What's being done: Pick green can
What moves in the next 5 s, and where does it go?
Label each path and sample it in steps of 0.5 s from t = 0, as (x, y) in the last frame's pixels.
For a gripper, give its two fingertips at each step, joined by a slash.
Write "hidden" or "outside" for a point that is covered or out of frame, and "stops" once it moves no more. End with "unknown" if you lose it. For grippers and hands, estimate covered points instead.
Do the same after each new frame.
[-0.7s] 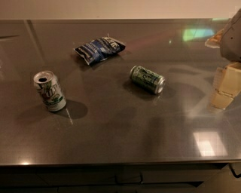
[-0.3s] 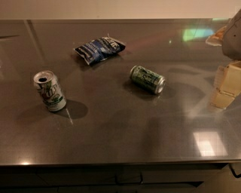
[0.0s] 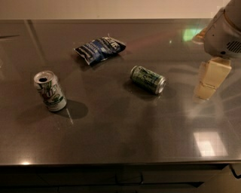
green can: (148, 80) (148, 80) (147, 80) (147, 80) (146, 80) (143, 78) (142, 77) (140, 74) (138, 67) (136, 57) (134, 48)
robot gripper: (199, 102)/(193, 41) (176, 94)/(173, 43) (165, 92)/(164, 47) (158, 93)/(160, 53) (152, 94)/(157, 58) (150, 93)/(154, 66) (150, 89)/(152, 72) (149, 87)/(150, 69) (148, 81)/(150, 62) (147, 73)/(149, 52) (147, 66)/(149, 43)

